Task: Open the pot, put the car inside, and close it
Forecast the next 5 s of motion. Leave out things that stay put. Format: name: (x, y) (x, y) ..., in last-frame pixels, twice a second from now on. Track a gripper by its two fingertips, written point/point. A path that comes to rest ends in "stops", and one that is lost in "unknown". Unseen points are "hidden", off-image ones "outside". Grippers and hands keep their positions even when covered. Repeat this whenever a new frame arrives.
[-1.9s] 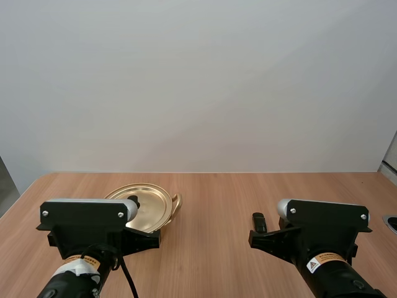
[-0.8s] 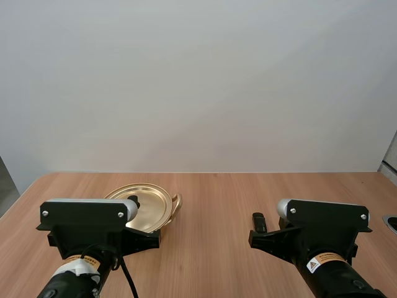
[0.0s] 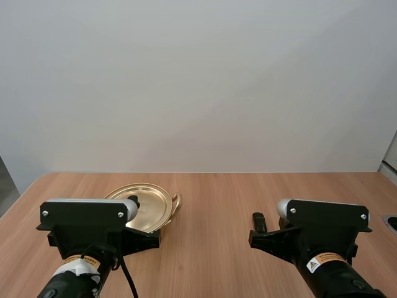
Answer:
robot's left gripper: (123, 210)/(123, 210) (123, 210)/(123, 210) (106, 167)/(106, 167) (64, 88)/(64, 88) (88, 84)/(88, 84) (126, 117)/(126, 117) (131, 122)/(131, 122) (125, 152)/(151, 159) (118, 177)/(143, 184) (122, 191)/(145, 197) (120, 193)/(143, 199)
robot's right gripper: (285, 223)/(285, 223) (283, 223)/(283, 223) (298, 181)/(298, 181) (312, 150)/(312, 150) (291, 166)/(291, 166) (292, 169)/(292, 169) (292, 170)/(292, 170) (291, 173)/(291, 173) stops

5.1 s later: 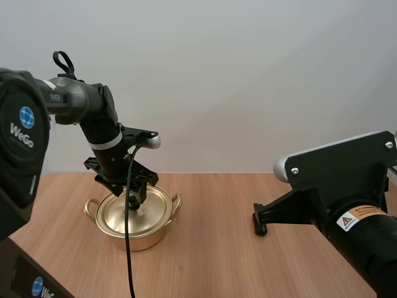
gold pot lid with black knob: (135, 210) (135, 210) (135, 210) (135, 207) (140, 148) (137, 47) hidden hidden hidden hidden hidden
robot's left gripper: (120, 192)/(143, 199) (124, 195)/(146, 202) (124, 202)/(145, 208) (130, 199)/(139, 202) (133, 143)/(143, 147) outside outside outside outside outside outside
robot's right gripper: (291, 174)/(291, 174) (291, 174)/(291, 174) (291, 174)/(291, 174) (291, 174)/(291, 174) (290, 176)/(290, 176) (289, 180)/(289, 180) (285, 176)/(285, 176) (271, 172)/(273, 171) (251, 202)/(275, 197) (249, 215)/(273, 211) (249, 225)/(271, 220)

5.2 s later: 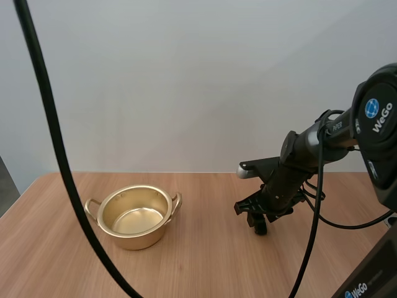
black toy car: (259, 224) (259, 223) (258, 211) (247, 148) (192, 127) (152, 157) (131, 189) (126, 202) (124, 209) (132, 215) (134, 216)
robot's right gripper: (250, 224)/(270, 221) (254, 230)/(266, 228) (254, 223)/(266, 220) (247, 162)/(260, 157) (198, 146)/(208, 141) (143, 164)/(154, 157) (137, 210)/(145, 200) (130, 218)/(137, 206) (134, 226)/(139, 214) (142, 227)/(146, 214) (141, 228)/(147, 212)

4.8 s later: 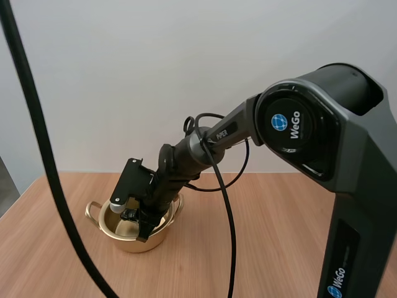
gold pot lid with black knob: hidden hidden hidden hidden hidden (100, 0) (127, 77) (133, 128) (134, 151) (136, 168) (135, 189)
robot's left gripper: outside outside outside outside outside outside (119, 71)/(131, 75) (122, 122)/(133, 125) (134, 134)/(144, 137) (131, 159)/(140, 163) (132, 194)/(141, 197)
robot's right gripper: (141, 227)/(146, 213) (138, 218)/(144, 203) (154, 141)/(155, 140) (245, 61)/(245, 61) (303, 20)/(303, 20) (307, 12)/(307, 12) (305, 15)/(305, 15) (301, 21)/(301, 21) (289, 56)/(289, 56) stops

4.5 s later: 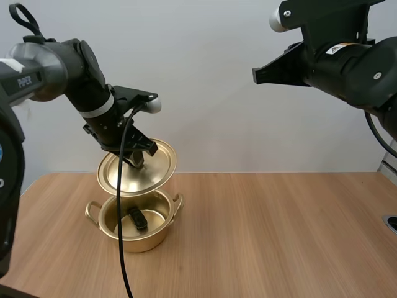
gold pot lid with black knob: (136, 168) (135, 189) (133, 210) (133, 212) (136, 212) stops
robot's left gripper: (131, 159)/(140, 163) (132, 194)/(141, 197) (128, 201)/(138, 204) (128, 204)/(137, 208) (125, 203)/(141, 209) (138, 166)/(156, 171) (109, 69)/(135, 72) (79, 88)/(113, 90) (84, 125)/(105, 126) (111, 146)/(112, 146) (95, 129)/(95, 129)

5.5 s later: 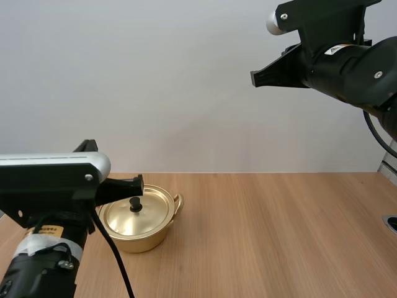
robot's left gripper: (90, 145)/(90, 145) (119, 209)/(119, 209) (120, 213)/(120, 213) (125, 202)/(126, 202) (115, 180)/(116, 180) (115, 180)/(115, 180) (113, 179)/(113, 179) (117, 194)/(117, 194) (112, 211)/(112, 211) stops

